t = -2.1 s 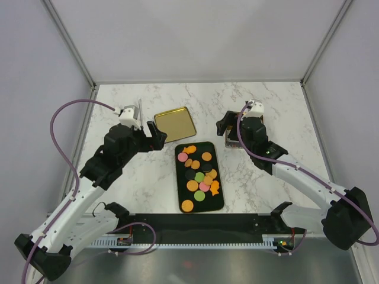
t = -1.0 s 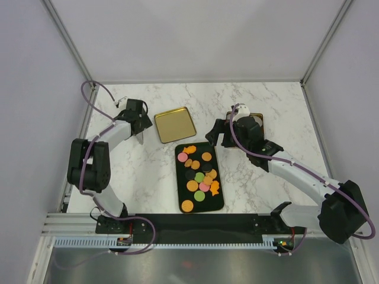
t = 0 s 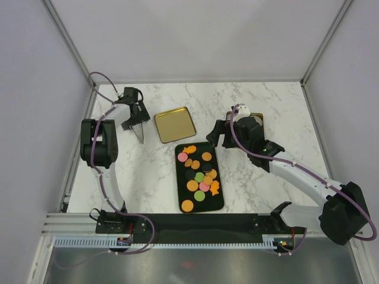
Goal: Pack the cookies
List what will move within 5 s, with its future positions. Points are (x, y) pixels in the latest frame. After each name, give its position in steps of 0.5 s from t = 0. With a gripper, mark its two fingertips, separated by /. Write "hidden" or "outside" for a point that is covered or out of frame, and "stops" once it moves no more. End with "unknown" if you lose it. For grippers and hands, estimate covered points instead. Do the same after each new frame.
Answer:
metal tongs: (137, 121) (137, 121) (137, 119) (140, 114) (154, 135) (168, 159) (172, 170) (176, 170) (175, 169) (182, 160) (205, 137)
leaf-shaped brown cookie: (188, 163) (188, 163) (188, 163) (188, 163) (188, 163) (188, 163) (188, 163) (188, 163) (187, 161) (192, 149) (215, 125)
robot's left gripper: (130, 128)/(145, 122) (129, 129)/(144, 123) (132, 130)/(141, 126) (137, 124)/(148, 121) (147, 135)/(157, 134) (164, 165)/(173, 168) (166, 173)/(176, 177) (168, 173)/(177, 177) (170, 172)/(176, 175) (174, 167)/(178, 168) (203, 140)/(208, 141)
robot's right gripper: (207, 137)/(225, 136) (208, 136)/(225, 135) (208, 136)/(225, 135) (209, 136)/(227, 134) (214, 133)/(233, 132) (216, 133)/(235, 132) (215, 133)/(234, 132) (215, 133)/(234, 132) (215, 133)/(234, 132) (216, 132)/(235, 131) (236, 116)/(258, 119)

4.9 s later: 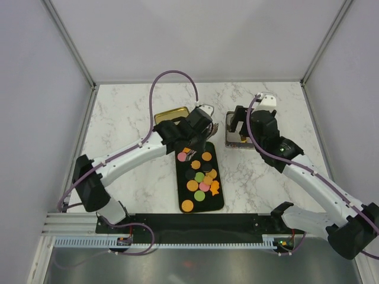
metal tongs: (201, 140) (221, 121) (224, 120) (224, 121) (216, 126) (204, 132) (186, 156) (184, 168) (182, 172) stops
leaf-shaped brown cookie: (212, 128) (230, 112) (234, 114) (235, 121) (236, 121) (236, 121) hidden hidden hidden hidden hidden
robot's left gripper: (199, 144)/(203, 145) (222, 125)/(226, 126) (223, 125)/(227, 126) (221, 126)/(228, 127) (220, 126)/(227, 128) (201, 136)/(208, 138) (181, 160)/(188, 162) (177, 171)/(186, 174) (175, 174)/(184, 177) stops
robot's right gripper: (232, 118)/(254, 121) (246, 113)/(269, 118) (246, 115)/(269, 119) (244, 115)/(267, 119) (243, 116)/(266, 119) (241, 117)/(263, 120) (232, 124)/(254, 125) (230, 125)/(251, 126) stops

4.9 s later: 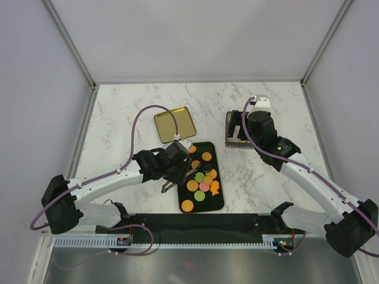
metal tongs: (181, 173) (186, 165) (216, 139) (236, 130) (243, 130) (243, 130) (242, 129) (229, 129) (201, 152) (188, 169) (189, 174)
flower-shaped orange cookie: (195, 164) (200, 155) (228, 126) (248, 118) (255, 120) (255, 121) (255, 121) (255, 121) hidden hidden hidden
robot's left gripper: (175, 176)/(185, 179) (181, 167)/(188, 170) (208, 143)/(215, 145) (236, 130)/(242, 132) (239, 134)/(245, 136) (239, 133)/(246, 136) (238, 131)/(247, 135) (227, 132)/(235, 135) (195, 155)/(203, 159) (181, 172)/(189, 175) (182, 177)/(191, 181)
robot's right gripper: (228, 125)/(249, 126) (228, 124)/(249, 125) (236, 109)/(259, 111) (255, 104)/(279, 110) (258, 106)/(282, 112) (256, 107)/(280, 112) (253, 107)/(278, 112) (249, 107)/(272, 111) (237, 114)/(260, 116) (233, 116)/(255, 118) (232, 117)/(254, 119)

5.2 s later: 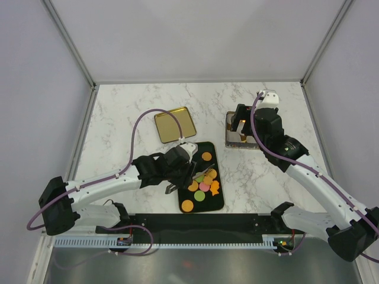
metal tongs: (191, 176) (191, 176) (191, 172) (200, 158) (217, 144) (231, 136) (232, 135) (230, 135) (213, 143) (188, 160) (175, 178)
black sandwich cookie: (207, 167) (206, 167) (206, 162) (215, 146) (230, 133) (242, 126) (243, 127) stops
robot's left gripper: (183, 178)/(192, 182) (184, 179)/(192, 183) (184, 177)/(191, 180) (192, 163)/(198, 166) (219, 137)/(226, 140) (225, 139)/(232, 142) (226, 138)/(233, 141) (226, 136)/(235, 140) (208, 143)/(217, 147) (179, 164)/(188, 168) (168, 184)/(177, 187)
robot's right gripper: (232, 117)/(254, 119) (232, 118)/(254, 119) (232, 118)/(254, 119) (233, 117)/(255, 119) (241, 115)/(264, 119) (248, 116)/(272, 120) (248, 117)/(272, 121) (248, 117)/(272, 121) (244, 116)/(267, 119) (234, 115)/(256, 117) (230, 118)/(251, 120)

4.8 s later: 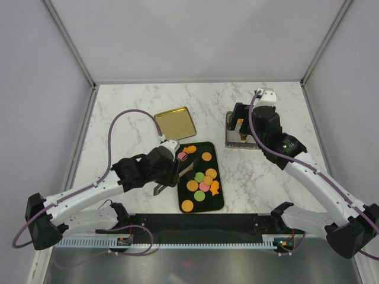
metal tongs: (175, 174) (174, 184) (174, 184) (174, 183) (177, 173) (198, 154) (218, 138) (222, 141) stops
black sandwich cookie: (190, 175) (190, 175) (190, 174) (189, 171) (191, 160) (210, 141) (230, 127) (233, 131) stops
robot's left gripper: (170, 176)/(179, 179) (168, 186)/(178, 189) (168, 186)/(178, 189) (169, 187)/(176, 190) (171, 176)/(178, 178) (197, 154)/(204, 156) (214, 141)/(221, 144) (217, 144)/(223, 146) stops
robot's right gripper: (230, 117)/(252, 118) (230, 118)/(251, 119) (229, 118)/(251, 120) (229, 118)/(251, 120) (229, 118)/(251, 120) (232, 116)/(253, 118) (240, 113)/(262, 116) stops

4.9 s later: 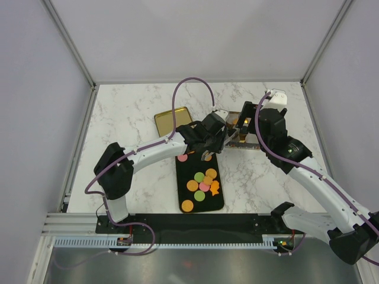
metal tongs: (220, 142) (220, 142) (220, 140) (205, 150) (188, 164) (188, 174) (187, 184) (187, 187) (188, 188) (187, 188) (186, 179)
swirled orange cookie: (208, 180) (208, 180) (208, 180) (208, 180) (208, 180) (208, 180) (208, 180) (208, 180) (208, 180) (207, 178) (203, 169)
robot's left gripper: (215, 145)/(222, 148) (214, 145)/(223, 148) (214, 143)/(223, 146) (202, 142)/(211, 145) (182, 167)/(191, 170) (182, 177)/(191, 181) (181, 185)/(189, 190) (181, 188)/(189, 194) (181, 189)/(189, 194) (182, 189)/(189, 194) (180, 182)/(187, 186)

